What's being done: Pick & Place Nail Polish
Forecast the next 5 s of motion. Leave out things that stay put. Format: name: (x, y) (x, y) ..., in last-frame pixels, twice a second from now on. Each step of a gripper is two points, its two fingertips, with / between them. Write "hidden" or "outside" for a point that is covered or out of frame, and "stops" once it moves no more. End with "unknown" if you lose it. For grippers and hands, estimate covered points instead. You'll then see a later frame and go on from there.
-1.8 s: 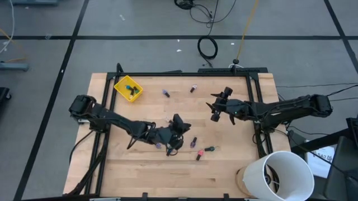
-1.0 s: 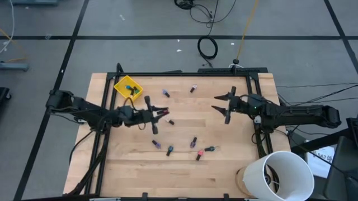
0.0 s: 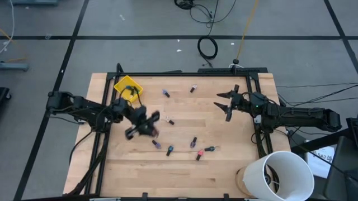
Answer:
red nail polish bottle: (154, 132) (160, 129) (153, 107) hidden hidden hidden hidden hidden hidden hidden hidden
robot's left gripper: (157, 137)/(155, 138) (165, 133)/(163, 135) (159, 104)/(159, 106) (135, 88)/(136, 89) (124, 88)/(126, 88) (128, 87)/(130, 88) (121, 89)/(129, 90) (131, 84)/(140, 85) (140, 83)/(147, 85) stops
robot's right gripper: (214, 102)/(216, 95) (214, 102)/(216, 94) (214, 102)/(216, 95) (214, 101)/(217, 94) (214, 101)/(217, 94) (214, 101)/(217, 94) (214, 101)/(217, 94) (213, 103)/(215, 96) (209, 131)/(208, 123) (213, 150)/(212, 142) (212, 153)/(210, 145)

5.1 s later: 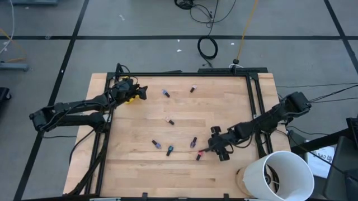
dark green nail polish bottle: (210, 149) (207, 139) (203, 127) (197, 118) (196, 116) (196, 115) (196, 115) (196, 115) (197, 114) (197, 114) (198, 111)
robot's left gripper: (141, 84)/(148, 86) (141, 85)/(148, 87) (151, 91)/(156, 94) (172, 106)/(174, 110) (193, 111)/(196, 118) (194, 109)/(199, 115) (198, 112)/(203, 117) (199, 110)/(204, 115) (199, 111)/(203, 115) (201, 112)/(202, 113) (200, 108)/(201, 109)
robot's right gripper: (212, 151)/(210, 144) (211, 143)/(211, 140) (205, 128)/(205, 125) (198, 118)/(198, 115) (198, 115)/(199, 112) stops

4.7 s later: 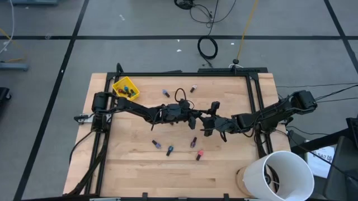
dark green nail polish bottle: (197, 114) (198, 110) (192, 107) (182, 105) (172, 103) (170, 102) (169, 102) (164, 100) hidden hidden hidden
robot's left gripper: (201, 111)/(202, 112) (199, 107)/(199, 108) (200, 109)/(201, 111) (197, 106)/(198, 108) (175, 100)/(176, 102) (171, 100)/(172, 102) (171, 100)/(172, 101) (168, 99)/(168, 100) (147, 91)/(149, 92) (126, 88)/(128, 88) (120, 88)/(122, 88)
robot's right gripper: (198, 116)/(199, 111) (201, 115)/(203, 108) (210, 115)/(212, 109) (215, 116)/(217, 109) (215, 118)/(216, 111) (214, 120)/(215, 114) (218, 121)/(218, 115) (221, 120)/(221, 114) (221, 120)/(221, 113) (221, 117)/(221, 111) (220, 115)/(221, 109)

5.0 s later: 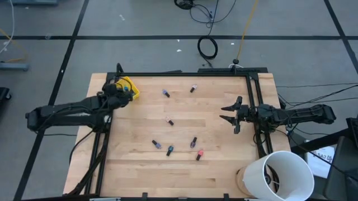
robot's left gripper: (120, 88)/(122, 88) (125, 93)/(126, 92) (124, 94)/(127, 93) (125, 91)/(128, 90) (139, 83)/(141, 84) (149, 90)/(151, 96) (154, 98)/(156, 106) stops
robot's right gripper: (220, 115)/(221, 109) (220, 115)/(221, 109) (220, 115)/(221, 109) (220, 115)/(221, 109) (220, 115)/(221, 109) (219, 112)/(221, 106) (207, 128)/(206, 122) (194, 144)/(191, 138) (194, 143)/(191, 136) (196, 142)/(194, 136) (197, 138)/(195, 133)

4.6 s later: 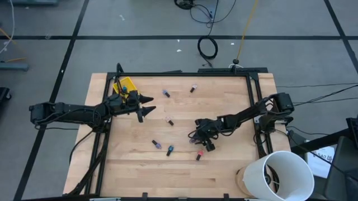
purple nail polish bottle: (194, 140) (194, 139) (192, 138) (191, 138) (191, 138) (190, 138) (190, 134) (188, 124) (187, 113) stops
robot's left gripper: (155, 99)/(157, 106) (155, 100)/(157, 107) (155, 99)/(157, 107) (155, 100)/(157, 107) (155, 100)/(157, 107) (155, 100)/(157, 107) (155, 100)/(157, 107) (157, 104)/(158, 110) (175, 111)/(177, 117) (184, 107)/(188, 113) (185, 109)/(188, 114)
robot's right gripper: (197, 141)/(194, 136) (198, 139)/(195, 133) (193, 140)/(190, 135) (192, 137)/(190, 131) (194, 138)/(191, 134) (193, 140)/(191, 135) (192, 138)/(191, 137) (189, 127)/(189, 125) (188, 113)/(188, 111) stops

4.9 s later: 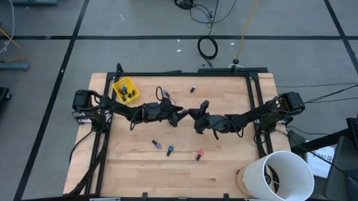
purple nail polish bottle: (187, 112) (186, 112) (186, 113) (186, 112) (183, 110) (178, 127) (159, 117) (140, 102) hidden hidden hidden
robot's left gripper: (184, 108)/(188, 113) (188, 109)/(191, 115) (188, 111)/(191, 116) (189, 112)/(190, 113) (184, 106)/(184, 108) (179, 129)/(178, 131) (162, 120)/(162, 122) (136, 96)/(137, 97) (128, 88)/(129, 88) (127, 84)/(128, 84) (127, 87)/(128, 87)
robot's right gripper: (188, 112)/(188, 110) (187, 113)/(187, 112) (188, 112)/(188, 111) (188, 112)/(188, 111) (190, 116)/(192, 107) (199, 108)/(202, 100) (204, 103)/(207, 96) stops

